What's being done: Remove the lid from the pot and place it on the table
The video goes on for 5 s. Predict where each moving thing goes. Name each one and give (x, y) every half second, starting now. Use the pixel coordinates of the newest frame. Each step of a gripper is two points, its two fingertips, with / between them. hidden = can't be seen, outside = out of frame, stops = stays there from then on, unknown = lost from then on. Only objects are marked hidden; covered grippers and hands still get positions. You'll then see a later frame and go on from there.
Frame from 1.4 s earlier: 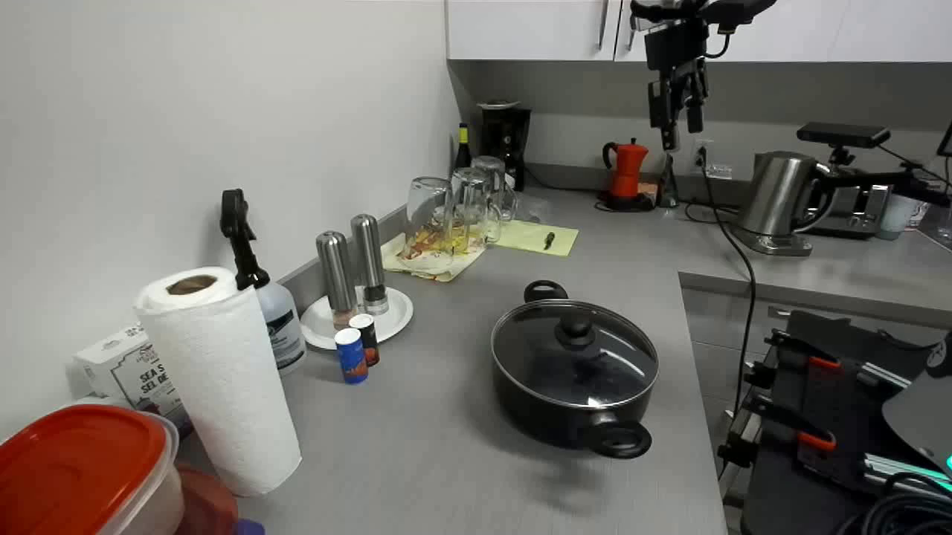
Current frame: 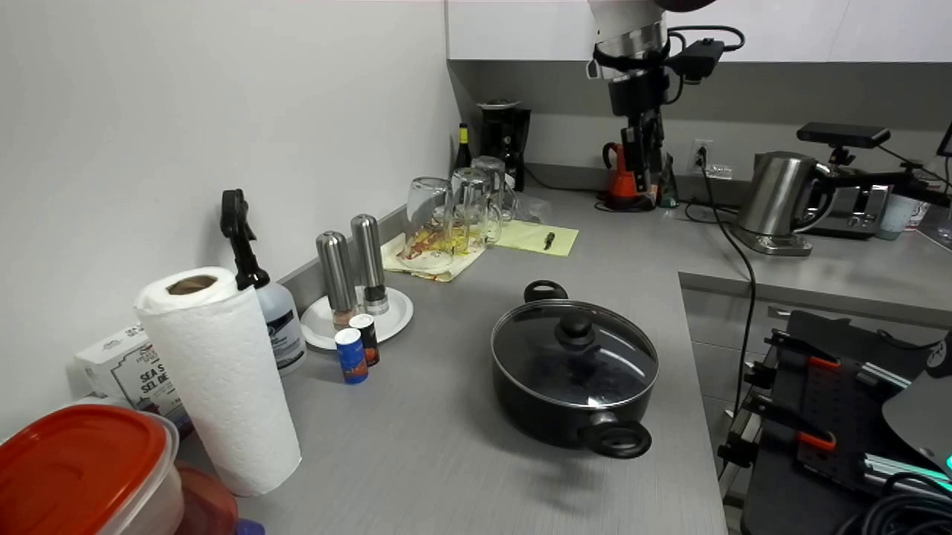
glass pot lid with black knob: (574, 352) (574, 352) (574, 352) (574, 352) (574, 352) (574, 352) (575, 353) (576, 354) (576, 339) (581, 305) (594, 272)
gripper: (657, 171)/(644, 192) (627, 207)/(628, 227) (615, 240)/(627, 261) (602, 274)/(621, 299) (583, 296)/(605, 323) (573, 307)/(597, 333) (571, 314)/(594, 336) (573, 318)/(586, 332) (573, 309)/(586, 322) (579, 272)/(591, 284) (596, 245)/(602, 254)

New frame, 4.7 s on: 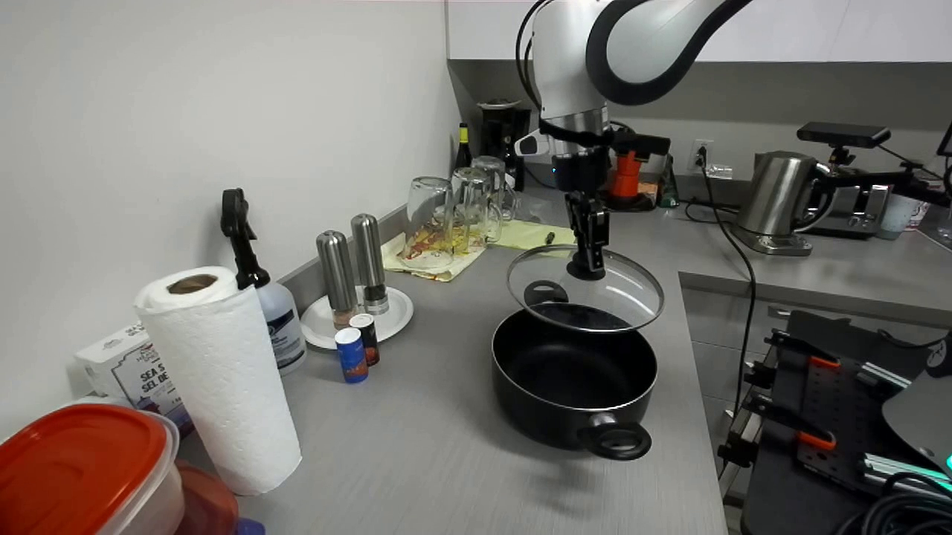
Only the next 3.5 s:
glass pot lid with black knob: (585, 287) (602, 261) (622, 250) (617, 272) (613, 294) (609, 304) stops
gripper: (586, 257)/(595, 268) (607, 236)/(610, 243) (628, 229)/(627, 234) (629, 251)/(624, 256) (622, 279)/(615, 284) (615, 286)/(608, 292) stops

